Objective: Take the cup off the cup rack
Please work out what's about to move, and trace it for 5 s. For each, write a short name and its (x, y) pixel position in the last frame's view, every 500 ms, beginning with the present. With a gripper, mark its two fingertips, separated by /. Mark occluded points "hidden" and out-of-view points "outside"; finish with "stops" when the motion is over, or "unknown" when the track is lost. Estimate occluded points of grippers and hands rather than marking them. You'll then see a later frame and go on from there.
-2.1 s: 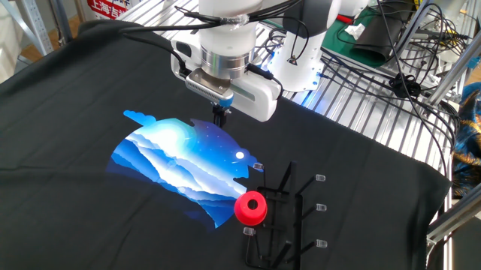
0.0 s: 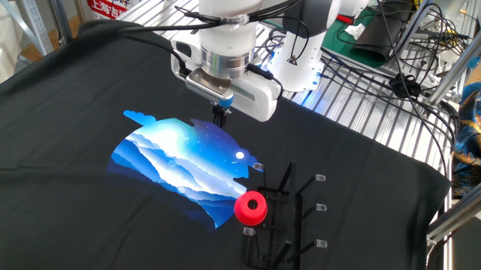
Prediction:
gripper: (221, 125)/(221, 125) (222, 125)/(222, 125) (223, 126)/(223, 126) (229, 134)/(229, 134) (237, 143)/(237, 143) (236, 145)/(236, 145) (237, 145)/(237, 145) (238, 145)/(238, 145) (247, 161)/(247, 161) (252, 174)/(252, 174) (252, 188)/(252, 188)

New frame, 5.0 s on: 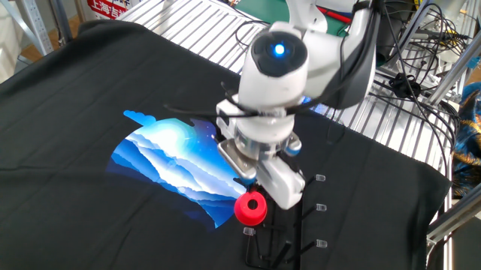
gripper: (252, 188)/(252, 188) (251, 191)/(251, 191) (251, 191)/(251, 191) (251, 191)/(251, 191) (241, 179)/(265, 209) (246, 188)/(269, 219) (246, 190)/(268, 222) (241, 193)/(263, 224) stops

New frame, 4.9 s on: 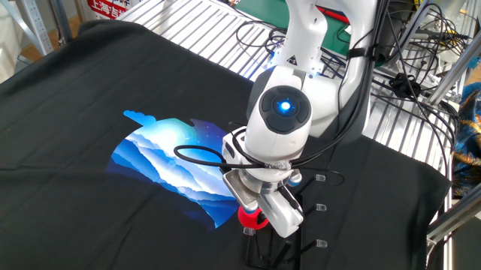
red cup: (254, 212) (254, 210) (255, 200) (256, 190) (245, 179) (233, 177) (213, 181) (206, 186) (198, 198) (200, 208) (199, 214)
gripper: (241, 194)/(263, 225) (245, 199)/(260, 220) (246, 193)/(260, 212) (249, 177)/(263, 197) (238, 167)/(253, 187) (224, 165)/(242, 184) (203, 170)/(222, 188) (196, 174)/(216, 191) (186, 187)/(206, 202) (188, 196)/(207, 210) (188, 203)/(206, 217)

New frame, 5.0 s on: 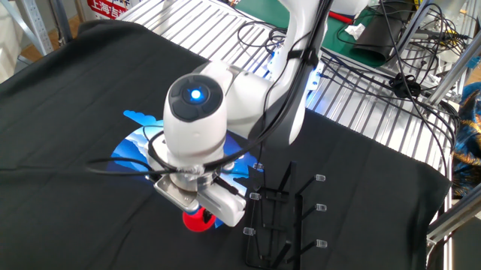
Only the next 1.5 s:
red cup: (199, 214) (200, 221) (196, 228) (196, 228)

